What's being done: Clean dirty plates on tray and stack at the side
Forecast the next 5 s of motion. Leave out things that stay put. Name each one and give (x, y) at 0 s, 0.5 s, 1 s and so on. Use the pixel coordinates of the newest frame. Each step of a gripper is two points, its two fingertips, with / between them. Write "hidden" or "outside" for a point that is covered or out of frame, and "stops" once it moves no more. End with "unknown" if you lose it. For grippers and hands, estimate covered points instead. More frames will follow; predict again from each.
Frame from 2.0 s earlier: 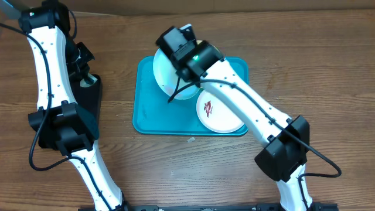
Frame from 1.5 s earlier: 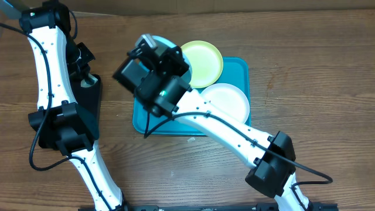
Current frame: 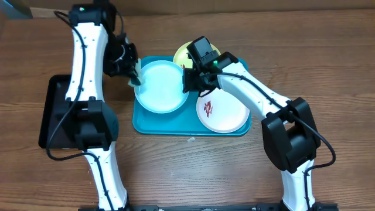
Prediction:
light blue plate: (161, 86) (165, 91) (164, 94) (161, 97) (160, 97) (161, 95) (163, 86) (164, 76) (167, 70) (169, 64) (223, 59)
green sponge: (136, 74) (143, 86) (153, 95) (147, 103) (139, 103) (129, 86) (115, 73) (107, 71) (103, 72) stops
robot's left gripper: (135, 76)/(135, 76) (145, 92)/(145, 92) (156, 96)/(156, 96) (148, 104)/(148, 104) (138, 105)/(138, 105) (125, 84)/(125, 84) (116, 69)/(116, 69) (97, 73)/(97, 73) (98, 73)/(98, 73) (98, 74)/(98, 74) (102, 74)/(102, 73)
robot's right gripper: (188, 86)/(188, 86) (192, 93)/(192, 93) (190, 95)/(190, 95) (189, 96)/(189, 96) (186, 98)/(186, 98) (190, 96)/(190, 96) (189, 89)/(189, 89) (193, 46)/(193, 46) (180, 40)/(180, 40) (181, 51)/(181, 51) (213, 45)/(213, 45)

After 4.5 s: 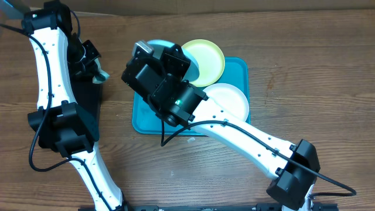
light blue plate: (169, 64) (223, 59) (277, 54) (290, 61) (291, 70) (288, 75) stops
yellow plate: (200, 63) (200, 63) (200, 63) (200, 63) (200, 63) (200, 63) (200, 63) (200, 63) (197, 64) (184, 73) (170, 82)
green sponge: (100, 73) (102, 73) (104, 73) (104, 73) (104, 73) (104, 72) (104, 72) (104, 72) (105, 71) (111, 70) (132, 66)
robot's left gripper: (98, 74)/(98, 74) (102, 74)/(102, 73) (102, 73)/(103, 73) (102, 73)/(103, 73) (102, 73)/(103, 73) (102, 72)/(102, 72) (102, 72)/(102, 72) (102, 71)/(102, 71) (102, 71)/(102, 71) (109, 70)/(110, 69) (131, 66)/(131, 66)
robot's right gripper: (181, 51)/(181, 51) (213, 45)/(213, 45) (306, 62)/(306, 62) (315, 80)/(315, 80) (311, 81)/(317, 86) (271, 64)/(282, 71) (220, 57)/(237, 60) (219, 57)/(232, 58) (221, 63)/(224, 63) (204, 74)/(204, 74) (190, 83)/(201, 85)

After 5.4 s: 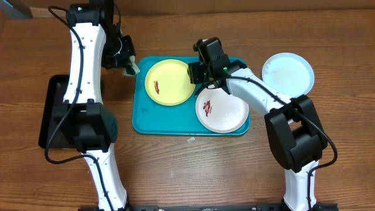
green sponge: (132, 67) (132, 67) (134, 67) (150, 70) (153, 82) (99, 88) (74, 98) (81, 110) (84, 110) (79, 110) (74, 114)
robot's left gripper: (130, 66)/(130, 66) (130, 66)/(130, 66) (132, 66)/(132, 66) (151, 71)/(151, 71) (161, 82)/(161, 82) (84, 76)/(85, 76) (72, 102)/(72, 102) (81, 111)/(82, 110) (81, 113)/(87, 106) (73, 109)/(84, 99) (69, 115)/(80, 106)
robot's right gripper: (189, 72)/(202, 69) (190, 80)/(199, 78) (195, 82)/(195, 82) stops

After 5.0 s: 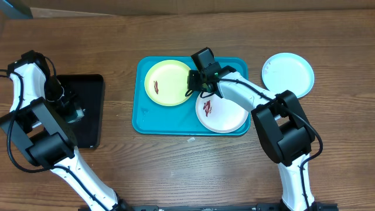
green sponge: (74, 114) (71, 107) (73, 103) (75, 103) (77, 106) (77, 107) (77, 106) (77, 108) (78, 110) (77, 109) (70, 90)
robot's left gripper: (69, 115)/(80, 106) (76, 111)/(76, 111) (66, 100)/(69, 98) (58, 113)/(79, 97) (72, 112)/(86, 100) (71, 112)/(84, 100) (71, 107)/(78, 101) (75, 107)/(75, 106) (76, 108)/(76, 108) (73, 109)/(74, 108) (70, 90)/(70, 90)

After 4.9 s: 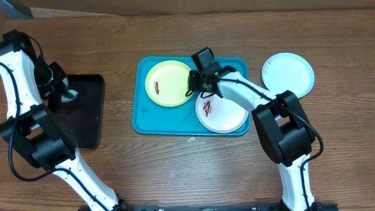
green sponge: (68, 93) (77, 81) (88, 79) (99, 76) (138, 70) (163, 67) (170, 74) (169, 84) (150, 90) (149, 74) (169, 76)
robot's left gripper: (66, 92)/(67, 92) (78, 83)/(79, 83) (81, 84)/(81, 84) (98, 78)/(98, 78) (140, 71)/(140, 71) (169, 66)/(169, 66) (164, 75)/(164, 75) (173, 87)/(173, 87) (145, 89)/(145, 89) (151, 71)/(151, 71) (170, 75)/(170, 75)
robot's right gripper: (196, 82)/(196, 83) (195, 83)/(195, 83) (185, 88)/(185, 88) (191, 84)/(191, 84) (192, 83)/(192, 83) (194, 83)/(194, 83) (194, 83)/(194, 83) (195, 83)/(195, 83) (193, 84)/(193, 84) (199, 81)/(199, 81) (200, 81)/(200, 81)

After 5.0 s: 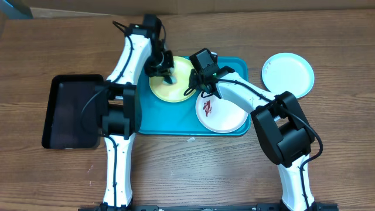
yellow plate: (173, 79) (171, 83) (170, 82) (172, 82) (171, 84) (171, 83) (171, 83) (172, 80) (173, 74) (175, 65) (178, 50)
green sponge: (169, 76) (161, 85) (149, 72) (175, 80) (158, 88) (168, 79) (172, 83) (157, 80) (129, 66) (107, 54) (104, 52)
robot's left gripper: (170, 75)/(170, 75) (157, 84)/(157, 84) (148, 67)/(148, 67) (176, 78)/(176, 78) (153, 87)/(153, 87) (159, 69)/(159, 69) (176, 85)/(176, 85) (146, 89)/(147, 89) (129, 53)/(129, 53) (102, 54)/(102, 54) (105, 52)/(106, 52)
robot's right gripper: (200, 81)/(200, 81) (198, 82)/(198, 82) (197, 83)/(197, 83) (198, 83)/(198, 83) (197, 83)/(197, 83) (197, 83)/(197, 83) (198, 83)/(198, 83) (195, 83)/(196, 83) (196, 75)/(196, 75) (196, 55)/(196, 55) (195, 40)/(195, 40)

